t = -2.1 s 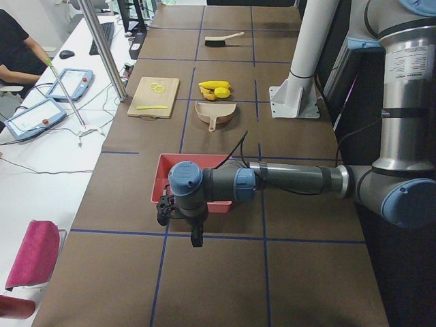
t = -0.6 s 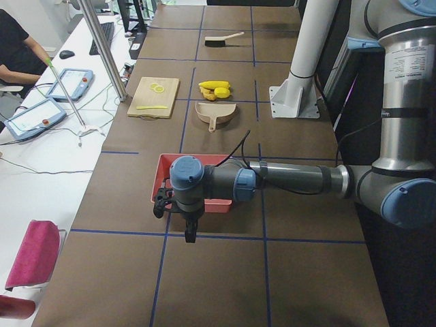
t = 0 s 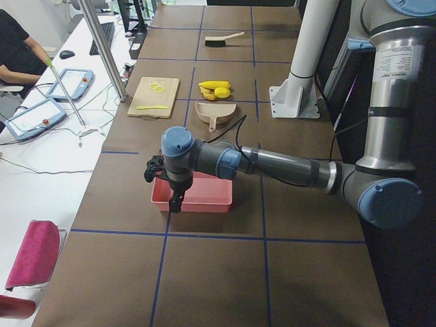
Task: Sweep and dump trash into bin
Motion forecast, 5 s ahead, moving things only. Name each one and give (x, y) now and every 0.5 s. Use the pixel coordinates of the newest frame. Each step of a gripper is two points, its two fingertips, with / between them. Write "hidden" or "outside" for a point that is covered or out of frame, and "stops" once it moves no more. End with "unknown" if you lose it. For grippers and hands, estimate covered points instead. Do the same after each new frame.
robot's left gripper: (178, 210)/(187, 188) (178, 172)/(191, 155) (177, 141)/(192, 128) (182, 120)/(198, 110) (184, 117)/(200, 107) (185, 117)/(201, 108) (185, 118)/(201, 108) (185, 119)/(201, 109) (185, 120)/(201, 111) stops
robot's right gripper: (219, 1)/outside (217, 1)/outside (214, 2)/outside (213, 6)/(214, 2) (223, 17)/(224, 12) (227, 30)/(229, 25) (231, 36)/(232, 30) (234, 40)/(235, 34) (234, 41)/(235, 35) stops

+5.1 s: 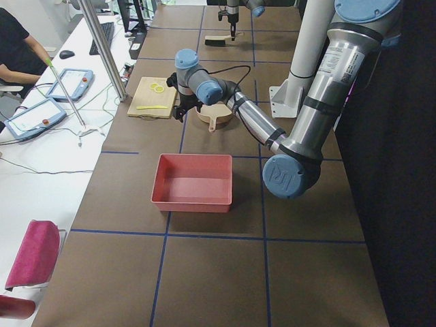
beige hand brush with black bristles: (219, 40) (218, 37) (216, 34) stops
robot's left gripper: (182, 121)/(198, 112) (184, 121)/(200, 112) (185, 119)/(203, 115) (196, 116)/(215, 114) (209, 116)/(226, 115) (203, 118)/(220, 117) (203, 122)/(220, 121) (208, 124)/(224, 123) (205, 126)/(221, 125) (207, 128)/(219, 127) (208, 127)/(214, 127)
robot's right gripper: (234, 40)/(234, 39) (233, 37)/(233, 35) (233, 32)/(233, 31) stops

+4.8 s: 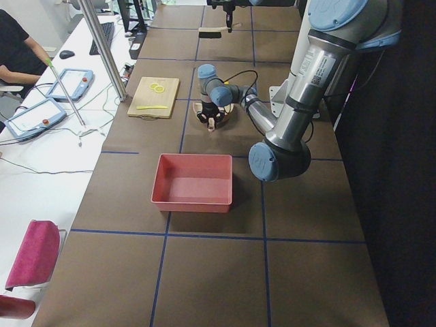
beige hand brush with black bristles: (214, 31) (213, 34) (212, 39) (212, 46) (211, 53) (212, 61) (213, 70) (213, 77) (212, 81) (212, 85) (211, 88)
yellow corn cob: (214, 84) hidden hidden hidden (214, 84) (214, 85) (214, 85) (213, 86) (208, 91) (204, 96) (205, 99)
tan toy ginger root: hidden hidden hidden hidden (207, 94) (207, 94) (207, 94) (207, 94) (208, 98) (209, 101) (209, 104)
robot's right gripper: (230, 32)/(231, 31) (230, 34)/(230, 32) (229, 39)/(230, 37) (230, 48)/(231, 45) (228, 54)/(228, 51) (230, 61)/(230, 59) (232, 69)/(231, 66) (232, 77)/(232, 74) (232, 82)/(232, 79) (232, 83)/(232, 81) (229, 89)/(229, 86)

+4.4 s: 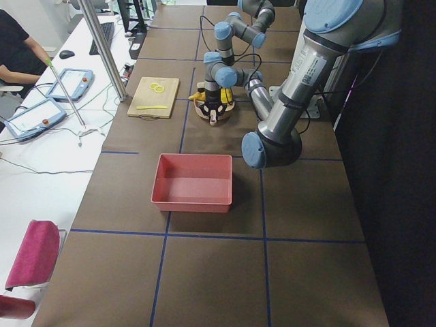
beige hand brush with black bristles: (212, 84) (211, 88) (210, 91) (210, 94) (212, 95) (210, 93) (208, 91) (206, 78) (203, 59) (202, 44) (203, 33)
beige dustpan: (214, 108) (214, 108) (213, 108) (213, 108) (213, 108) (215, 108) (217, 107) (217, 105) (217, 101) (211, 97) (198, 90)
yellow corn cob: (204, 95) (205, 98) (206, 101) (207, 103) (208, 105) (210, 104) (212, 103) (213, 100) (214, 96) (208, 91) (194, 85)
yellow toy potato: (225, 97) (225, 100) (224, 103) (223, 105) (224, 106) (225, 105) (226, 104) (227, 102) (226, 99) (219, 94) (203, 87)
tan toy ginger root: (208, 100) (209, 103) (209, 106) (210, 108) (211, 109) (212, 108) (213, 108) (213, 105) (212, 102) (206, 97) (193, 91)
robot's left gripper: (211, 122)/(217, 122) (210, 122)/(216, 122) (210, 122)/(216, 122) (210, 122)/(216, 122) (210, 122)/(216, 122) (210, 123)/(216, 123) (212, 124)/(218, 124) (217, 124)/(223, 123) (219, 120)/(225, 119) (216, 113)/(221, 112) (208, 104)/(214, 102)
robot's right gripper: (232, 83)/(232, 80) (230, 88)/(230, 86) (228, 91)/(228, 88) (231, 92)/(231, 90) (234, 94)/(233, 91) (233, 93)/(233, 91) (230, 90)/(230, 87) (227, 84)/(226, 81) (220, 63)/(220, 61) (220, 44)/(220, 42) (220, 32)/(221, 30)

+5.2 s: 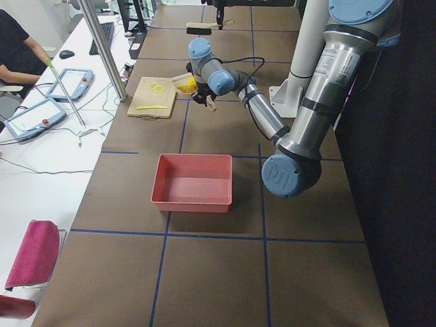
beige hand brush with black bristles: (204, 28) (210, 27) (216, 27) (218, 27) (220, 28) (220, 29) (220, 31) (220, 32) (220, 34) stops
beige dustpan: (192, 87) (188, 104) (185, 122) (186, 149) (189, 178) (196, 195) (201, 196) (201, 190) (201, 183) (199, 171) (198, 159)
yellow corn cob: (187, 82) (185, 97) (182, 113) (185, 138) (188, 167) (196, 180) (199, 179) (192, 174) (187, 170) stops
yellow toy potato: (196, 83) (196, 100) (197, 117) (200, 143) (204, 171) (210, 185) (216, 183) (218, 176) (219, 171) (219, 173) (219, 175)
tan toy ginger root: (187, 89) (184, 109) (182, 129) (183, 155) (185, 183) (190, 191) (197, 186) (204, 182) (209, 180) (208, 183) (206, 185)
robot's left gripper: (206, 105)/(212, 103) (202, 118)/(208, 114) (210, 140)/(216, 134) (212, 174)/(218, 168) (220, 204)/(225, 198) (228, 207)/(235, 203) (231, 204)/(239, 202) (230, 193)/(238, 191) (227, 187)/(235, 185) (222, 172)/(230, 171) (223, 164)/(230, 162)
robot's right gripper: (221, 30)/(222, 27) (225, 28)/(226, 26) (233, 26)/(233, 24) (235, 27)/(235, 25) (236, 28)/(236, 25) (235, 29)/(236, 26) (235, 32)/(236, 30) (236, 33)/(236, 31) (235, 33)/(236, 31) (234, 37)/(234, 35) (233, 38)/(234, 36)

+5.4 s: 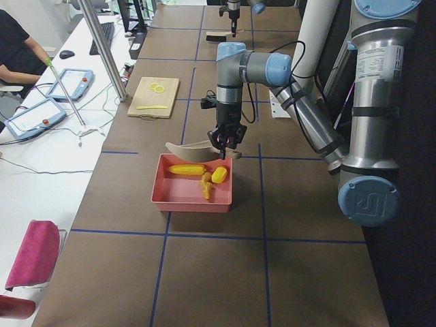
beige dustpan: (199, 151) (199, 149) (198, 147) (196, 136) (195, 123) (198, 107) (210, 102) (214, 102) (213, 105) (214, 108) (216, 110)
robot's left gripper: (223, 160)/(230, 157) (223, 158)/(230, 155) (222, 156)/(229, 153) (221, 153)/(229, 150) (214, 136)/(221, 134) (214, 122)/(222, 120) (216, 116)/(223, 115) (215, 116)/(222, 115) (208, 121)/(215, 120) (213, 123)/(220, 123) (212, 125)/(218, 125)
robot's right gripper: (235, 37)/(235, 35) (235, 38)/(235, 36) (235, 39)/(235, 38) (236, 40)/(236, 38) (235, 40)/(235, 35) (228, 31)/(229, 26) (220, 22)/(222, 17) (217, 17)/(219, 13) (217, 11)/(218, 7) (220, 9)/(219, 4) (220, 9)/(219, 4)

